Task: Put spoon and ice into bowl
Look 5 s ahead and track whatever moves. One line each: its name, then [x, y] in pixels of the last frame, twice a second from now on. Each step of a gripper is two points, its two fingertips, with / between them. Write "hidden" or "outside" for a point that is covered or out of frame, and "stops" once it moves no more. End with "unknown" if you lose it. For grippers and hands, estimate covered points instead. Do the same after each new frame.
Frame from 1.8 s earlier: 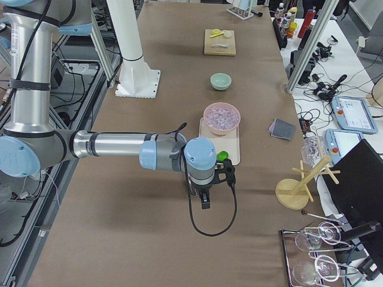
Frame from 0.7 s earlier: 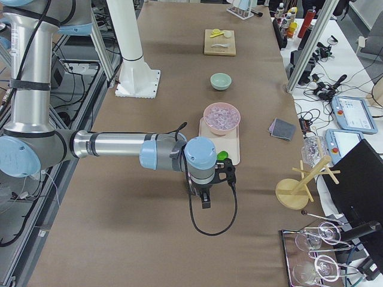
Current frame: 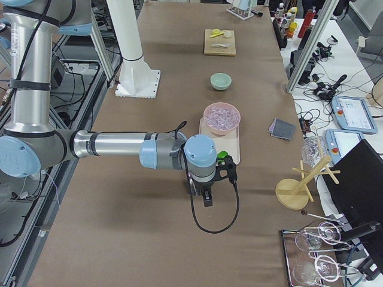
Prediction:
robot's left gripper: outside outside outside [217, 4]/[214, 7] [221, 16]/[217, 20] [222, 23]/[219, 27] [220, 29]/[217, 32] [218, 37]/[216, 41] [218, 43]/[216, 45] stops
robot's right gripper: [203, 178]/[208, 200] [206, 174]/[213, 195] [208, 165]/[217, 185] [218, 136]/[228, 153] [219, 111]/[229, 123] [215, 109]/[224, 118] [213, 112]/[222, 121] stops

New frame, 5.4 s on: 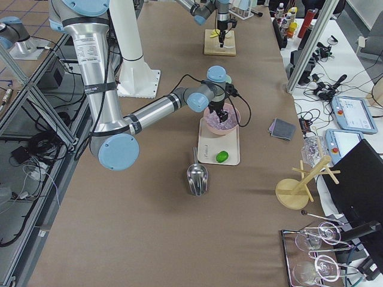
white spoon: [224, 47] [223, 62] [222, 73] [220, 76] [218, 78] [215, 80] stops
robot's left gripper: [220, 47]/[220, 48] [219, 63]/[218, 64] [218, 74]/[217, 75] stops
robot's right gripper: [212, 113]/[221, 122] [212, 113]/[221, 122] [212, 115]/[221, 124] [213, 116]/[222, 125] [214, 120]/[221, 128] [213, 122]/[220, 130] [212, 122]/[219, 130] [211, 122]/[218, 130] stops

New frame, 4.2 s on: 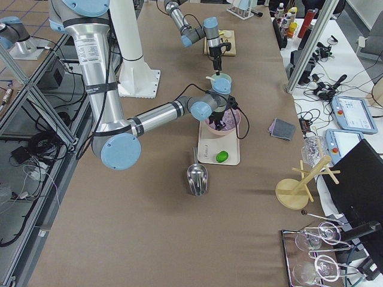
clear ice cube: [220, 127] [221, 125] [222, 123] [224, 107] [226, 85] [224, 76] hidden hidden [222, 84] stops
robot's left gripper: [219, 71]/[217, 75] [219, 71]/[217, 75] [219, 71]/[217, 75] [219, 63]/[216, 68] [221, 41]/[216, 45] [223, 24]/[217, 27] [222, 21]/[216, 24] [220, 13]/[215, 16] [215, 9]/[210, 13] [209, 8]/[205, 12] [208, 7]/[205, 11]
robot's right gripper: [211, 123]/[217, 131] [211, 123]/[215, 129] [212, 120]/[217, 126] [221, 100]/[225, 106] [222, 78]/[224, 84] [221, 70]/[223, 76] [221, 70]/[224, 80] [223, 86]/[228, 98] [223, 122]/[231, 136] [215, 164]/[225, 180] [215, 182]/[226, 200]

